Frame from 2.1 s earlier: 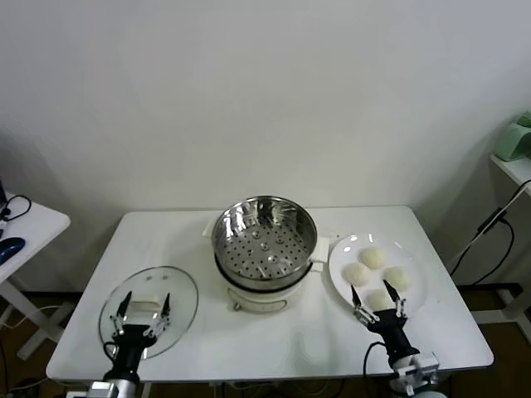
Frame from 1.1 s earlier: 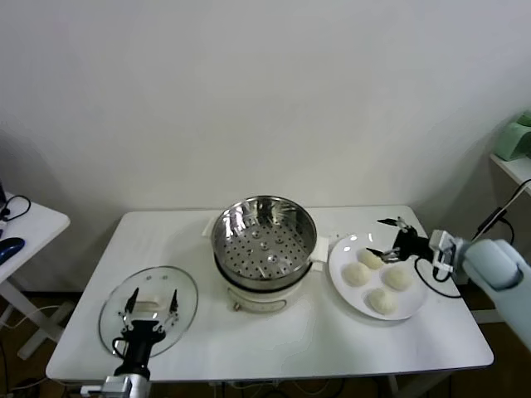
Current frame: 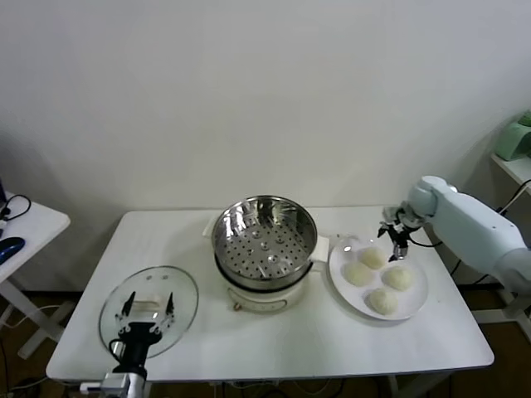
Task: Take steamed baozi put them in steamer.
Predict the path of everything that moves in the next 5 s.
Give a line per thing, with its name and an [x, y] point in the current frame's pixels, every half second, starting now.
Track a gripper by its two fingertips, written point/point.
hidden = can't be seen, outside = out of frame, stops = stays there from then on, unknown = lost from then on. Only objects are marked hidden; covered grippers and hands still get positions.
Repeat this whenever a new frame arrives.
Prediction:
white baozi: [373, 257] [373, 257] [372, 257] [352, 233] [326, 204] [300, 184] [268, 207] [269, 214] [270, 220] [270, 225] [270, 225]
robot's right gripper: [377, 241]/[386, 266] [370, 247]/[378, 271] [369, 249]/[374, 269] [365, 236]/[372, 256] [336, 187]/[350, 205] [274, 183]/[296, 195] [256, 208]/[280, 213] [257, 221]/[281, 224] [256, 228]/[281, 231] [256, 219]/[285, 223] [296, 187]/[320, 208]

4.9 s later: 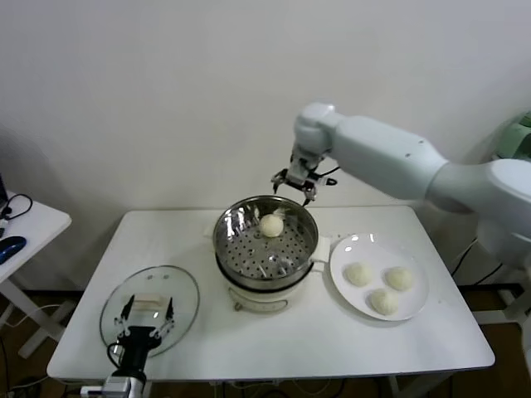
white baozi: [357, 274] [357, 274] [357, 274] [357, 274] [357, 274] [357, 274] [356, 274] [353, 251] [333, 192] [277, 197] [257, 216]
robot's left gripper: [131, 299]/[168, 300] [130, 301]/[167, 302] [127, 306]/[164, 306] [125, 308]/[163, 309] [128, 310]/[165, 310] [127, 311]/[164, 311] [127, 310]/[164, 311] [128, 307]/[165, 308] [133, 301]/[169, 303] [145, 296]/[181, 297] [144, 299]/[181, 300]
robot's right gripper: [283, 191]/[309, 208] [345, 200]/[357, 227] [355, 237]/[363, 263] [356, 258]/[364, 284] [356, 261]/[363, 287] [355, 263]/[362, 288] [355, 265]/[360, 286] [352, 239]/[355, 261] [329, 182]/[330, 203] [273, 186]/[274, 207] [247, 223]/[249, 245]

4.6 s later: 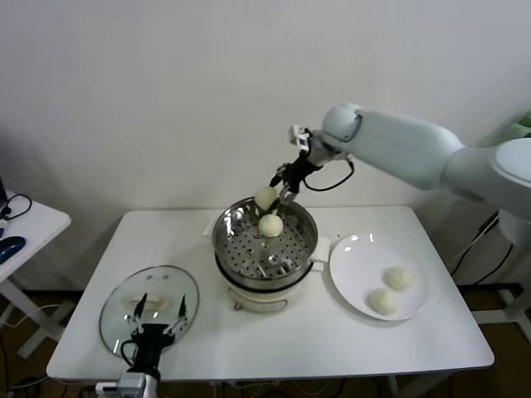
white baozi: [266, 197] [255, 221] [244, 245] stops
robot's left gripper: [144, 296]/[181, 297] [144, 300]/[181, 301] [145, 303]/[182, 304] [146, 303]/[182, 304] [145, 301]/[181, 302] [145, 296]/[181, 297] [144, 298]/[181, 299] [144, 305]/[180, 307] [144, 310]/[179, 312] stops
robot's right gripper: [265, 194]/[265, 215] [246, 228]/[248, 249] [244, 237]/[246, 258] [245, 238]/[248, 261] [250, 229]/[254, 255] [302, 203]/[311, 231] [364, 234]/[376, 263] [387, 272]/[401, 302] [383, 283]/[396, 312] [375, 287]/[388, 316] [375, 291]/[386, 315]

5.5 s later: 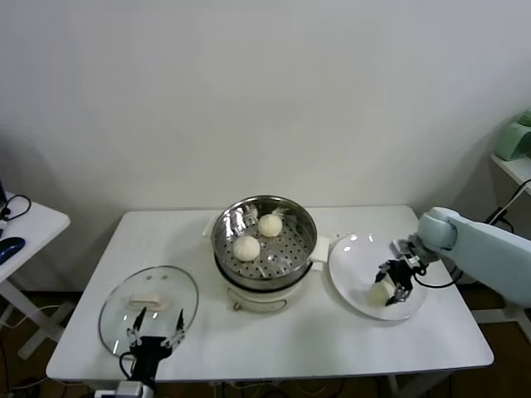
white baozi: [381, 294] [363, 250] [334, 205] [292, 232] [272, 254] [270, 260] [270, 262] stops
robot's left gripper: [143, 311]/[179, 312] [147, 309]/[183, 311] [150, 310]/[185, 313] [153, 306]/[188, 310] [153, 308]/[189, 312] [155, 309]/[190, 313] [155, 309]/[190, 313] [156, 309]/[191, 313] [158, 307]/[193, 311] [157, 304]/[192, 308] [151, 301]/[187, 305]
robot's right gripper: [374, 285]/[384, 307] [362, 235]/[379, 254] [322, 205]/[348, 215] [277, 235]/[303, 234] [257, 260]/[282, 254] [257, 273]/[282, 266] [257, 278]/[283, 271] [256, 278]/[287, 271] [255, 262]/[288, 258] [292, 216]/[321, 233] [368, 218]/[384, 246]

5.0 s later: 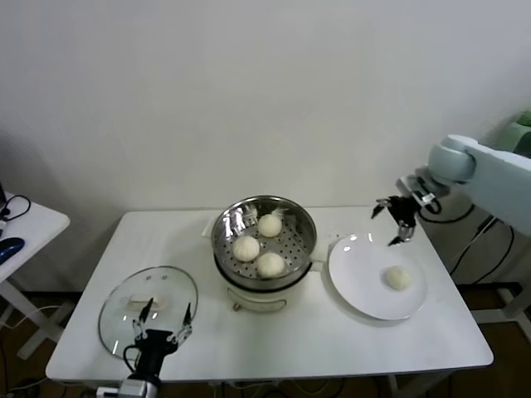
white baozi: [398, 278] [398, 278] [398, 278] [398, 278] [398, 277] [393, 265] [361, 221] [313, 202] [294, 214] [294, 234] [294, 241]
robot's left gripper: [151, 301]/[187, 305] [150, 303]/[187, 308] [148, 305]/[186, 311] [147, 304]/[184, 309] [147, 304]/[184, 309] [149, 303]/[186, 308] [158, 294]/[194, 300] [166, 288]/[202, 294] [159, 293]/[196, 297] stops
robot's right gripper: [368, 218]/[384, 246] [397, 253]/[409, 281] [402, 264]/[411, 291] [395, 265]/[402, 292] [394, 268]/[401, 292] [394, 264]/[399, 285] [365, 218]/[367, 239] [315, 190]/[317, 211] [289, 209]/[291, 229] [292, 228]/[295, 249] [294, 235]/[296, 255]

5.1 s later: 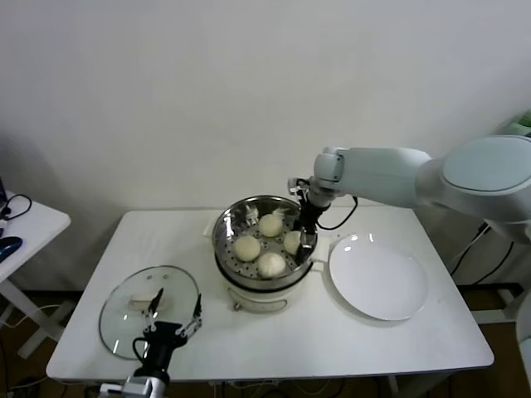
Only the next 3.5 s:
robot's left gripper: [160, 292]/[197, 297] [160, 290]/[197, 294] [161, 289]/[197, 294] [154, 283]/[191, 286] [152, 278]/[189, 282] [149, 272]/[187, 276] [147, 273]/[184, 277] [143, 276]/[180, 279]
robot's right gripper: [293, 236]/[296, 256] [289, 229]/[292, 254] [287, 221]/[290, 246] [290, 196]/[290, 223] [311, 174]/[303, 201] [357, 173]/[336, 194] [386, 205]/[357, 217] [411, 254]/[379, 258]

